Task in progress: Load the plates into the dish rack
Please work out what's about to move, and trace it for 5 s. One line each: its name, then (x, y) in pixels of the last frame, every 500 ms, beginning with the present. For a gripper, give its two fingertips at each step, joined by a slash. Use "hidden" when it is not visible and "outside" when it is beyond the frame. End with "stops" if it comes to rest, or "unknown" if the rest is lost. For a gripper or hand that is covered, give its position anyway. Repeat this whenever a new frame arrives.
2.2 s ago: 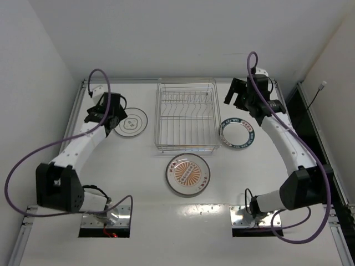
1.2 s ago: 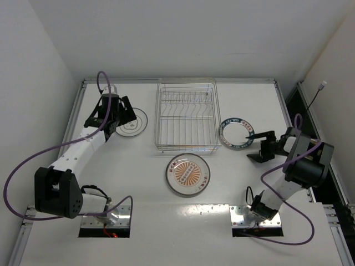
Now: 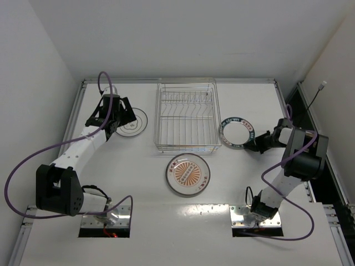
green-rimmed plate: (237, 132) (247, 123) (241, 105) (224, 89) (213, 97) (210, 100) stops
white plate with thin black rim: (131, 122) (131, 122) (131, 122) (131, 122) (131, 122) (131, 122) (131, 122) (131, 122) (132, 122) (134, 120) (137, 107)
robot's left gripper: (120, 119)/(133, 115) (119, 119)/(132, 115) (119, 119)/(132, 115) (119, 119)/(132, 115) (119, 121)/(132, 116) (120, 123)/(133, 118) (123, 128)/(136, 124) (114, 136)/(122, 129) (121, 131)/(122, 130) (120, 128)/(120, 128) (123, 114)/(123, 114)
robot's right gripper: (245, 145)/(245, 146) (256, 125)/(256, 125) (258, 109)/(258, 109) (231, 95)/(231, 95) (221, 95)/(221, 95) (214, 98)/(216, 99) (205, 81)/(216, 82) (204, 80)/(215, 80) (202, 84)/(213, 84) (199, 86)/(210, 85) (185, 99)/(195, 98)

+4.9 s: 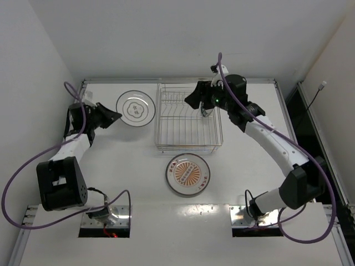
white plate with thin black rim: (135, 108) (145, 102) (155, 108) (163, 109) (201, 87) (205, 95) (207, 95) (205, 97) stops
robot's left gripper: (121, 114)/(121, 114) (129, 110)/(129, 110) (138, 114)/(138, 114) (142, 114)/(142, 113) (137, 115)/(141, 112) (137, 118)/(141, 114) stops
robot's right gripper: (186, 99)/(197, 97) (177, 109)/(182, 111) (174, 106)/(177, 108) (177, 109)/(177, 109) (214, 83)/(214, 83) (214, 95)/(214, 95) (217, 92)/(217, 92) (214, 96)/(214, 96) (204, 99)/(215, 99) (219, 118)/(234, 122) (207, 171)/(215, 180)

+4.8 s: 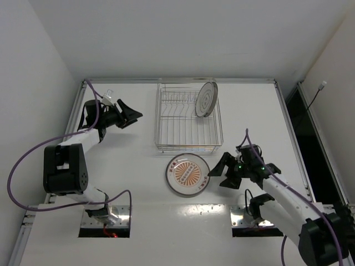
orange sunburst plate: (187, 174) (187, 174) (186, 173) (182, 175) (194, 162) (202, 82) (201, 78) (198, 86) (196, 91) (194, 96) (196, 97)
robot's left gripper: (138, 119)/(142, 115) (139, 120)/(143, 116) (137, 119)/(141, 115) (136, 120)/(141, 116) (132, 118)/(137, 114) (117, 117)/(125, 111) (129, 129)/(139, 124) (135, 131)/(145, 126) (136, 131)/(146, 127) (145, 133)/(155, 130) (154, 133)/(155, 132)
robot's right gripper: (208, 175)/(218, 183) (207, 172)/(215, 182) (204, 181)/(205, 183) (198, 181)/(199, 181) (212, 180)/(212, 180) (218, 79)/(218, 79) (222, 71)/(222, 71) (208, 83)/(209, 83) (202, 89)/(202, 89) (197, 102)/(205, 101) (210, 93)/(227, 94)

